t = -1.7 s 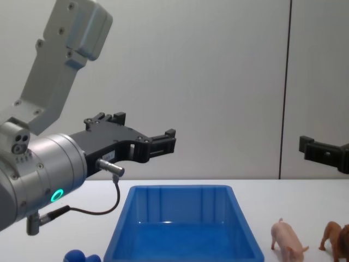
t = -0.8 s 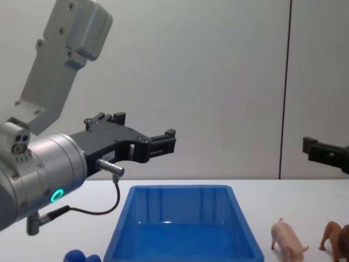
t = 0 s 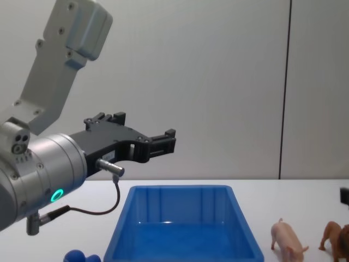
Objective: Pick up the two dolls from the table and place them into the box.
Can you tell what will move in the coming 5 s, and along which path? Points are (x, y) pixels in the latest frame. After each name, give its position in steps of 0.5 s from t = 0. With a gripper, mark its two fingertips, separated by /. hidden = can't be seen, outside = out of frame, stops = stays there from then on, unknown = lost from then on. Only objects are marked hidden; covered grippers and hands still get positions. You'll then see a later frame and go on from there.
brown toy lion: (339, 242) (339, 242) (339, 242) (338, 232) (316, 206) (265, 175) (229, 171) (214, 210) (199, 248) (196, 255) (196, 255)
right gripper: (343, 195)/(348, 185) (341, 222)/(348, 211) (338, 239)/(348, 229) (335, 229)/(348, 222) (312, 201)/(330, 195) (263, 170)/(282, 163) (239, 154)/(262, 147) (253, 164)/(285, 154) (267, 173)/(308, 161) (283, 204)/(326, 191) (289, 236)/(330, 224)

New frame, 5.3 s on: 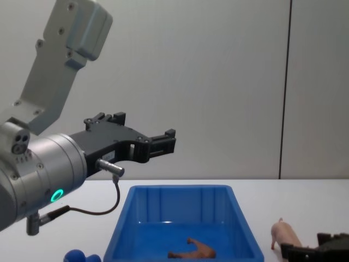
brown toy lion: (196, 255) (196, 255) (196, 255) (196, 255) (195, 256) (188, 256) stops
pink toy pig: (288, 242) (288, 238) (286, 206) (267, 157) (224, 162) (202, 227) stops
left gripper: (121, 117)/(171, 134) (121, 117)/(171, 134) (121, 117)/(171, 134) (121, 117)/(171, 134) (121, 117)/(171, 134) (121, 117)/(171, 134) (120, 117)/(171, 134) (114, 123)/(165, 141) (82, 151)/(134, 173) (51, 186)/(105, 210) (41, 213)/(95, 235)
right gripper: (284, 251)/(321, 240) (287, 253)/(308, 245) (290, 218)/(309, 212) (270, 169)/(290, 163) (227, 159)/(248, 152) (206, 169)/(239, 158) (239, 167)/(278, 155) (267, 169)/(307, 157) (275, 169)/(314, 157) (279, 170)/(318, 157) (279, 170)/(319, 157)

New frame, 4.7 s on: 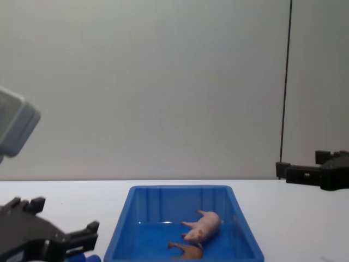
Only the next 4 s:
blue toy duck: (81, 261) (81, 261) (81, 261) (81, 261) (81, 261) (83, 234) (104, 188) (138, 193) (155, 245)
left gripper: (39, 202)/(94, 227) (42, 220)/(96, 240) (44, 237)/(97, 254) (52, 249)/(96, 261) (68, 252)/(91, 261) (72, 223)/(90, 230) (93, 174)/(111, 183) (127, 146)/(154, 161) (141, 135)/(183, 159)

